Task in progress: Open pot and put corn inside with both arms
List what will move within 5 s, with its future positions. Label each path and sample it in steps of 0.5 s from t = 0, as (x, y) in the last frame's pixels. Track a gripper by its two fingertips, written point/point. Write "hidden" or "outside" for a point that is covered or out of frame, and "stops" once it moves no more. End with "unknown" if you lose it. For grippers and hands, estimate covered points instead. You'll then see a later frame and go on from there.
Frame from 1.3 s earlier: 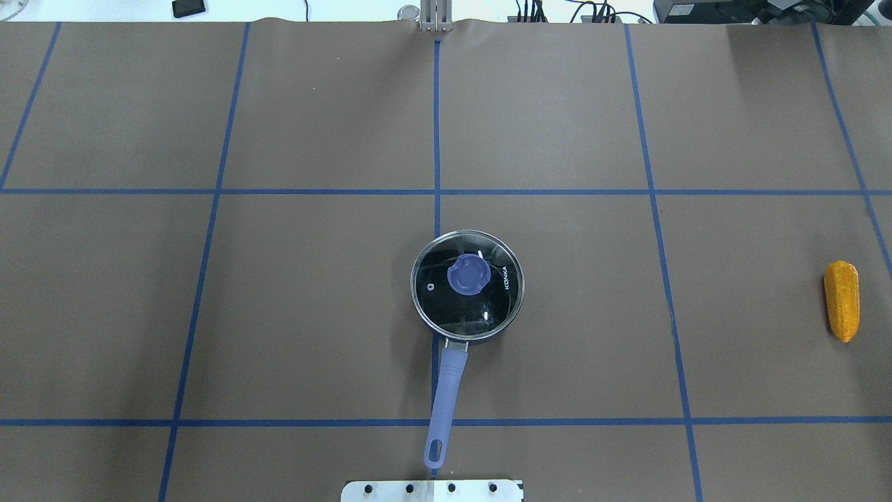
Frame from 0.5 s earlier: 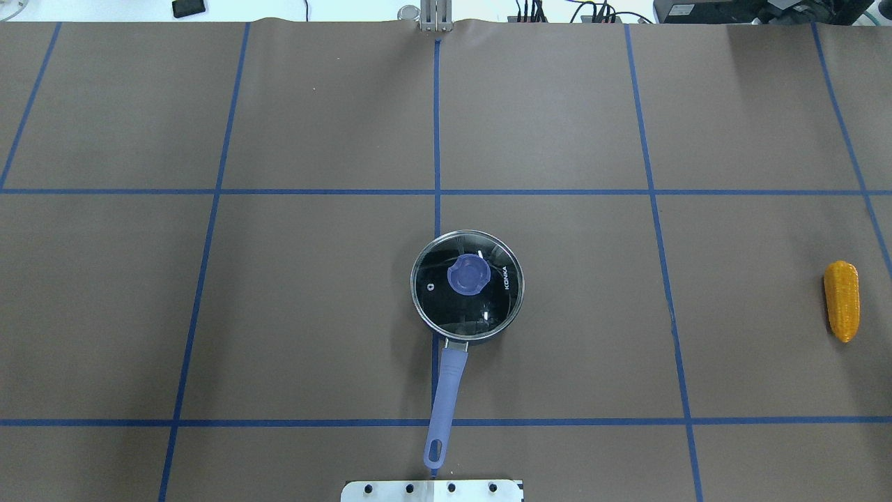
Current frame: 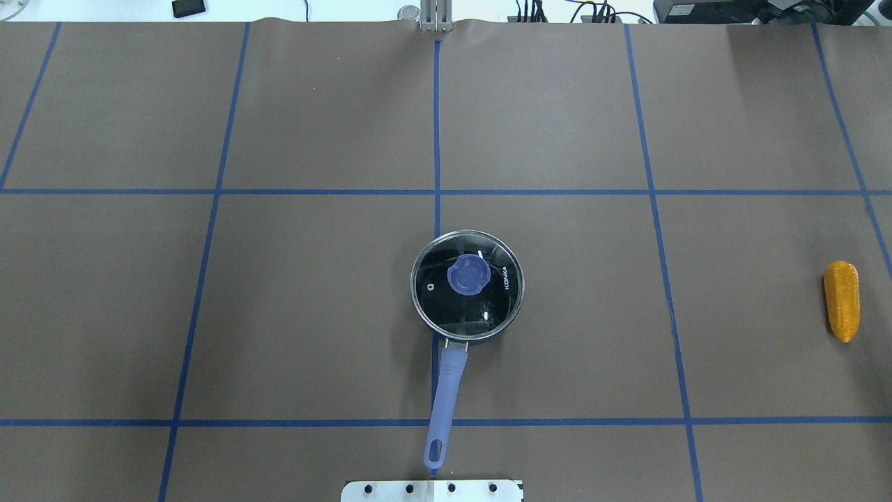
glass lid with blue knob: (467, 284) (467, 284) (467, 284) (467, 284) (467, 284) (467, 284) (468, 285) (470, 286) (473, 287) (465, 277) (366, 243)
robot's left gripper: outside outside (87, 147)/(131, 168) (257, 170)/(309, 190) (381, 205)/(436, 226) (431, 236)/(487, 257) (440, 256)/(495, 277) (446, 266)/(495, 287) (458, 273)/(494, 288) (456, 268)/(493, 284) (363, 228)/(395, 249)

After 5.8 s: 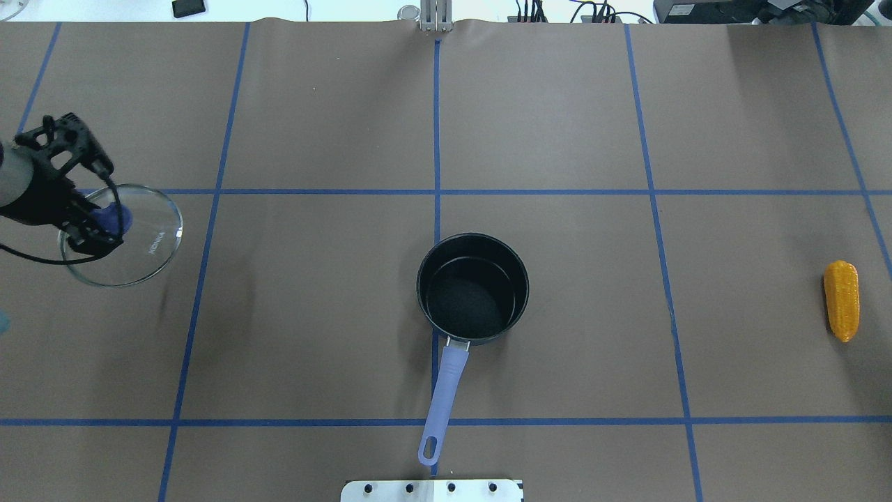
glass lid with blue knob: (121, 234) (68, 279) (66, 295) stops
yellow corn cob: (842, 300) (842, 300) (842, 300) (842, 300) (842, 300) (842, 300) (842, 300) (842, 300) (842, 300) (834, 296) (822, 290)
robot's left gripper: (103, 213)/(122, 241) (45, 264)/(58, 292) (47, 275)/(58, 302) (32, 262)/(52, 301) outside outside outside stops
robot's right gripper: outside outside outside outside outside outside outside (858, 235)/outside (832, 259)/(887, 264) (821, 275)/(868, 278) (822, 274)/(845, 275)

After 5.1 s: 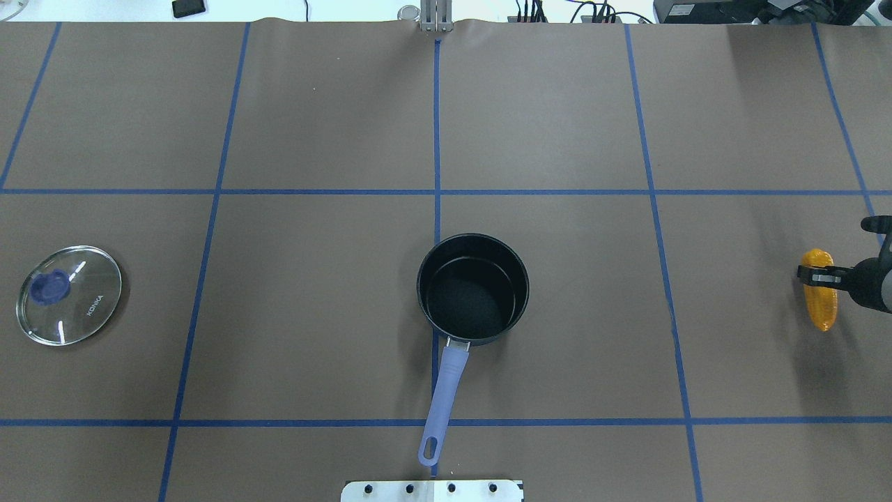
yellow corn cob: (819, 289) (701, 272) (583, 254) (494, 251) (475, 277) (468, 295) stops
robot's right gripper: (807, 266)/(829, 267) (690, 213)/(708, 214) (541, 197)/(558, 202) (472, 231)/(492, 235) (461, 246)/(500, 252) (471, 208)/(525, 219) (615, 126)/(674, 128) (832, 110)/outside outside outside outside

